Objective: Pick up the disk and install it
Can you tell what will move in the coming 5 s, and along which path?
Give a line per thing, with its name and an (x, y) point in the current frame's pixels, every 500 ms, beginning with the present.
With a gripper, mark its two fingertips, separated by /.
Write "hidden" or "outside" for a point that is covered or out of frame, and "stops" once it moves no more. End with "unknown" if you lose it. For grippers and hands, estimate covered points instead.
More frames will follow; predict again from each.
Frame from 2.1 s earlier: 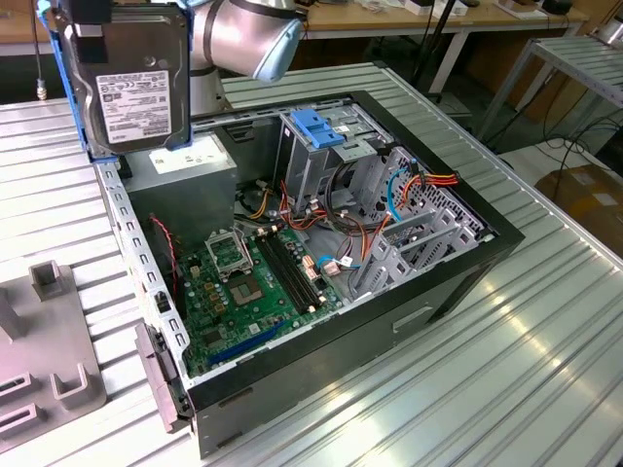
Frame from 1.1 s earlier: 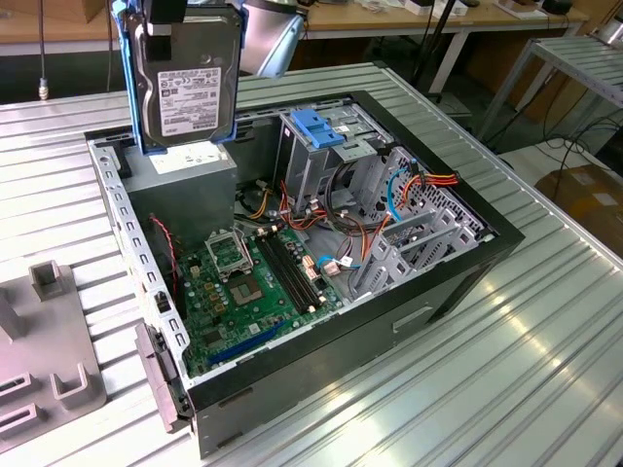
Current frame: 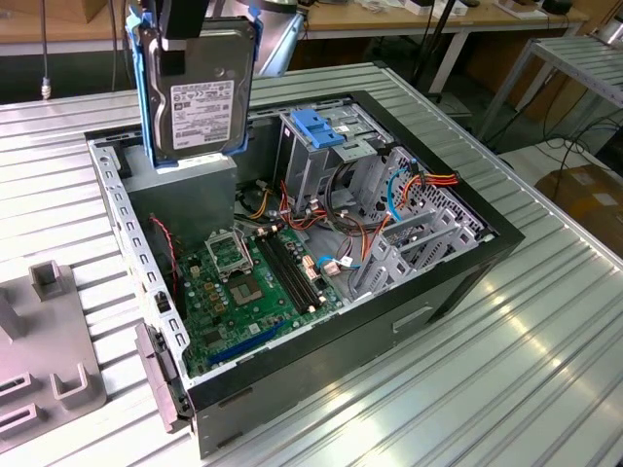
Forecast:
hard disk in blue caddy: (196, 91) (217, 88) (229, 89) (237, 91) (243, 96) (249, 102) (257, 104) (267, 105) (276, 107) (281, 107) (281, 107)
gripper: (163, 58)/(173, 75) (183, 56)/(194, 73) (202, 55)/(213, 71) (208, 60)/(219, 76) (213, 65)/(224, 82) (218, 71)/(230, 88) (231, 75)/(243, 92) (244, 77)/(256, 93) (252, 77)/(264, 93) stops

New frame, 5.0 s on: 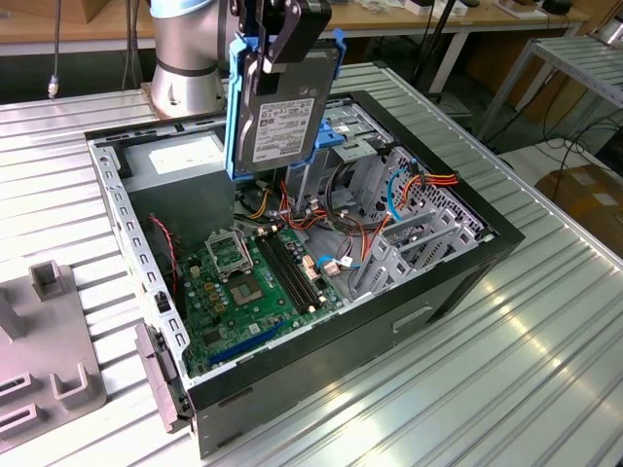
hard disk in blue caddy: (281, 107) (284, 110) (291, 118) (303, 129) (316, 137) (329, 141) (341, 147) (354, 149) (364, 152) (376, 163) (383, 170)
gripper: (254, 77)/(266, 93) (255, 79)/(268, 95) (262, 88)/(275, 105) (275, 103)/(289, 121) (293, 104)/(307, 122) (305, 109)/(320, 127) (316, 118)/(331, 136) (332, 118)/(348, 136) (344, 120)/(360, 138) (353, 128)/(370, 146) (363, 138)/(380, 157)

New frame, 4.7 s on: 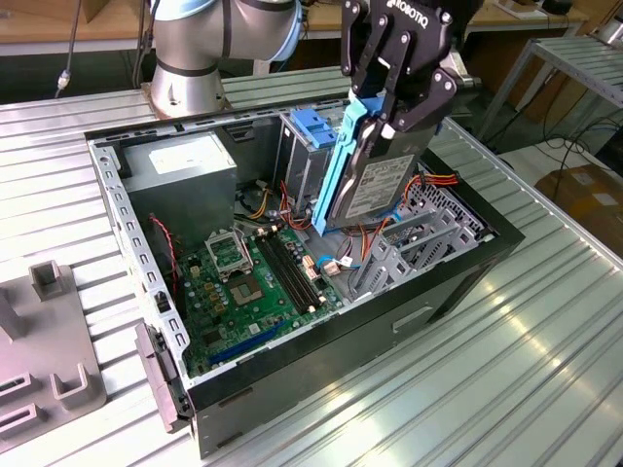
hard disk in blue caddy: (380, 167) (385, 172) (393, 175) (406, 177) (419, 179) (432, 178) (446, 175) (451, 177) (454, 180) stops
gripper: (358, 133)/(375, 152) (365, 140)/(382, 159) (376, 140)/(393, 158) (387, 145)/(405, 163) (400, 149)/(418, 167) (414, 146)/(432, 164) (429, 142)/(448, 160) (438, 143)/(456, 161) (439, 147)/(457, 164) stops

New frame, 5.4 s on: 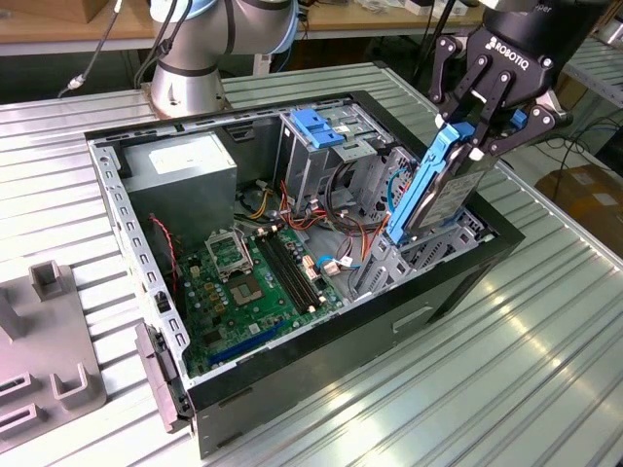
hard disk in blue caddy: (455, 185) (454, 185) (453, 185) (453, 185) (452, 184) (450, 185) (449, 186) (448, 188) (446, 191) stops
gripper: (440, 152)/(458, 169) (439, 152)/(456, 170) (438, 153)/(456, 170) (439, 153)/(456, 170) (438, 151)/(456, 168) (438, 151)/(455, 168) (437, 153)/(454, 170) (435, 156)/(452, 173) (434, 159)/(451, 176) (432, 162)/(449, 179) (431, 163)/(448, 180)

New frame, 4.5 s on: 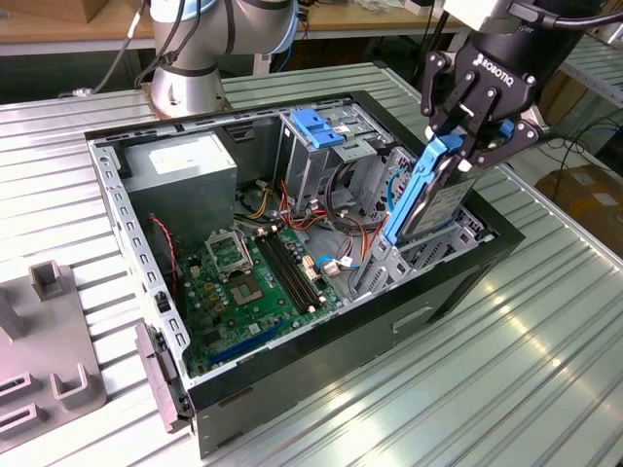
hard disk in blue caddy: (444, 194) (444, 194) (444, 194) (445, 193) (444, 193) (443, 197) (440, 201) (437, 206) (435, 210) (432, 214) (429, 218)
gripper: (432, 162)/(449, 179) (431, 163)/(448, 180) (433, 161)/(450, 178) (433, 160)/(450, 177) (433, 160)/(450, 177) (431, 163)/(449, 180) (429, 168)/(446, 185) (427, 173)/(443, 190) (424, 178)/(441, 195) (422, 183)/(438, 200) (420, 188)/(436, 205)

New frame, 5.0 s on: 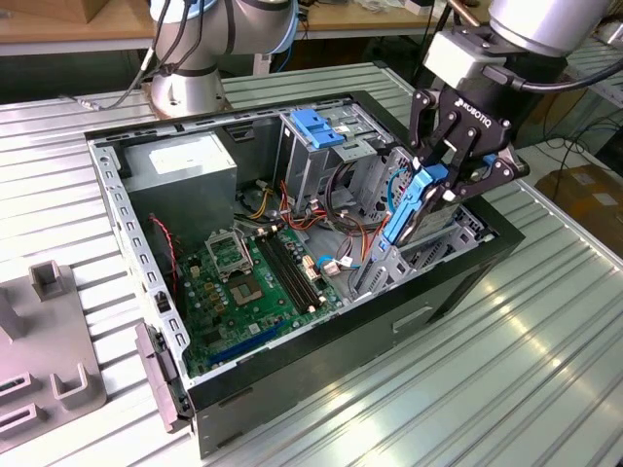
hard disk in blue caddy: (429, 218) (427, 223) (424, 227) (422, 231) (419, 235) (417, 238) (415, 241) (412, 246) (408, 251) (404, 256) (401, 261)
gripper: (420, 188)/(436, 205) (418, 193)/(433, 210) (416, 198)/(431, 214) (414, 202)/(428, 219) (411, 207)/(426, 223) (409, 213)/(423, 229) (407, 217)/(421, 233) (406, 218)/(420, 233) (405, 215)/(423, 235) (406, 218)/(420, 233) (411, 223)/(415, 228)

